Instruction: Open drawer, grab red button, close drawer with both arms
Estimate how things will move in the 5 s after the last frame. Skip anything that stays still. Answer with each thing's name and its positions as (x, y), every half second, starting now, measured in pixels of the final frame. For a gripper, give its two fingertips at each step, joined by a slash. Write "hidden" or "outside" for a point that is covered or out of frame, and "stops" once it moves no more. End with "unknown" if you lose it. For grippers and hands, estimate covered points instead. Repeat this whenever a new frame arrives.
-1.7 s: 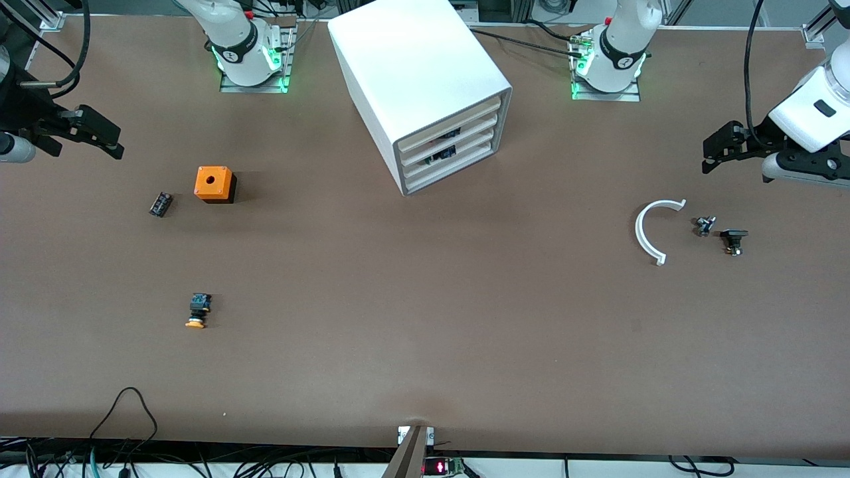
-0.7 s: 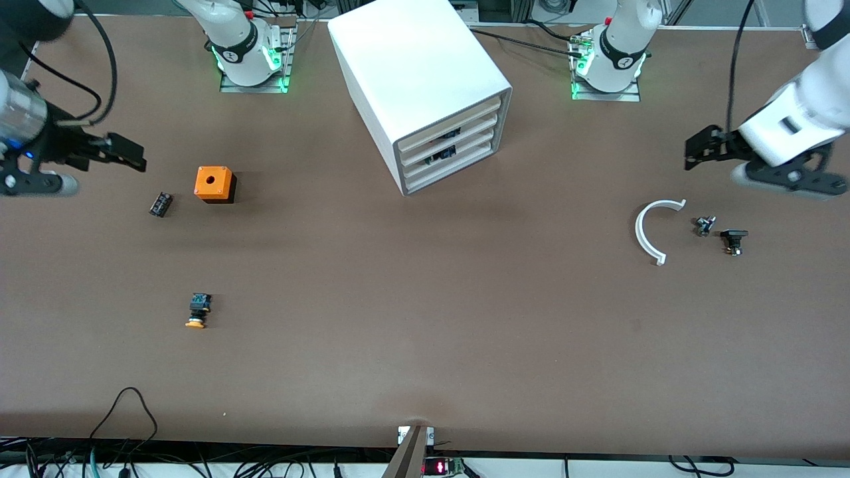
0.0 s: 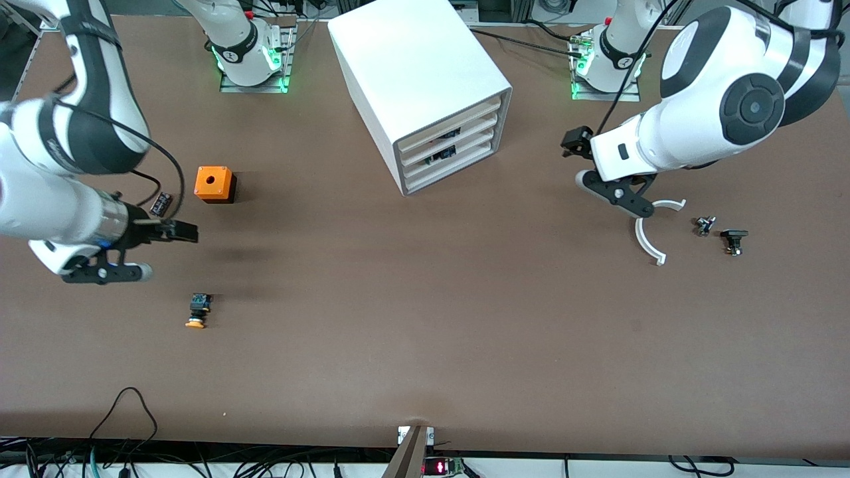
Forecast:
white drawer: (433, 106) (433, 106) (433, 106) (433, 106) (433, 106) (433, 106) (437, 115) (442, 125) (450, 141) (458, 156) (462, 163)
red push button: (445, 134) (445, 134) (445, 134) (445, 134) (445, 134) (445, 134) (449, 143) (454, 152) (462, 168) (471, 184) (475, 191)
robot's left gripper: (567, 153)/(606, 174) (527, 144)/(554, 171) (497, 141)/(512, 165) (479, 139)/(484, 156) (474, 134)/(476, 150) (467, 126)/(467, 139) (463, 127)/(463, 130) (473, 146)/(473, 148) (489, 177)/(489, 179) (495, 189)/(496, 194) (514, 189)/(522, 207)
robot's right gripper: (150, 238)/(193, 238) (185, 244)/(227, 247) (239, 237)/(280, 244) (275, 231)/(315, 243) (304, 220)/(343, 234) (334, 202)/(373, 215) (348, 183)/(389, 196) (348, 183)/(388, 197) (357, 187)/(392, 210) (402, 180)/(426, 213) (442, 172)/(462, 205)

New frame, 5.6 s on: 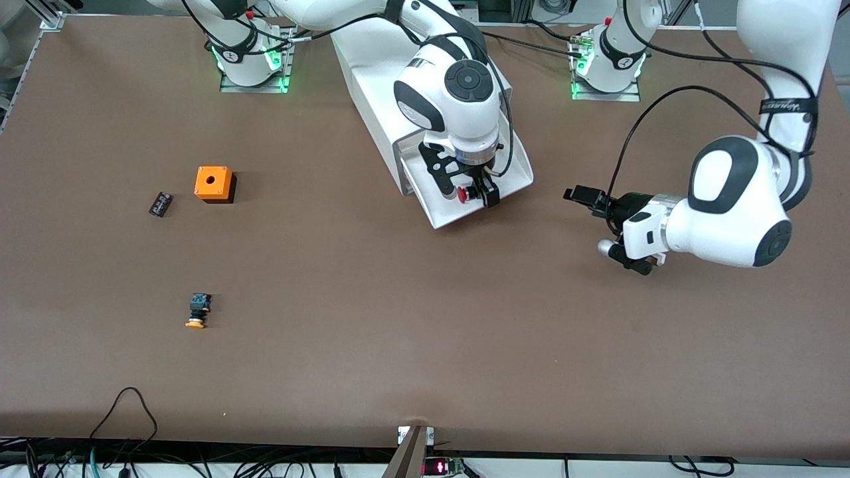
white drawer: (462, 163) (462, 163) (462, 163) (462, 163) (462, 163) (462, 163) (461, 161) (449, 139) (439, 120) (434, 108) (433, 106)
red push button: (475, 191) (475, 191) (475, 191) (439, 221) (402, 250) (357, 281) (289, 308) (253, 314) stops
robot's left gripper: (565, 194)/(591, 210) (570, 192)/(602, 206) (567, 188)/(601, 201) (549, 200)/(587, 200) (522, 226)/(559, 213) (493, 230)/(527, 216) (479, 213)/(512, 200) (459, 193)/(493, 181) (449, 174)/(483, 163) (441, 160)/(475, 149) (440, 156)/(473, 146)
robot's right gripper: (469, 171)/(487, 202) (473, 173)/(487, 198) (478, 182)/(486, 194) (466, 204)/(478, 215) (424, 234)/(439, 244) (351, 270)/(368, 275) (283, 297)/(300, 298) (241, 307)/(256, 307) (243, 302)/(257, 302) (239, 302)/(260, 302) (206, 305)/(241, 306)

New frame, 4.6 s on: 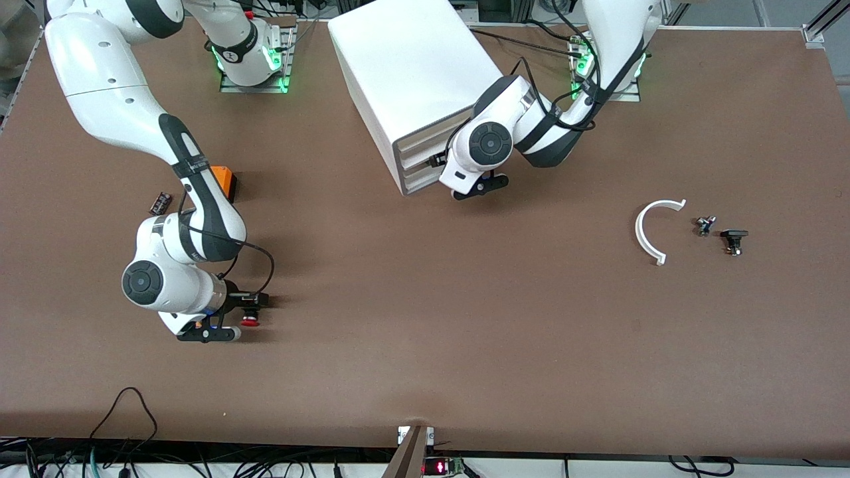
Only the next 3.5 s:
robot's left gripper: (440, 158)/(474, 148) (440, 156)/(473, 146) (440, 161)/(474, 150) (478, 177)/(518, 169) (532, 195)/(577, 199) (617, 196)/(668, 208) (684, 173)/(739, 181) (690, 169)/(745, 176)
robot's right gripper: (234, 303)/(262, 303) (196, 304)/(232, 305) (148, 272)/(190, 274) (95, 215)/(146, 215) (60, 152)/(118, 154) (65, 135)/(121, 146) (67, 141)/(125, 142) (66, 143)/(123, 143)

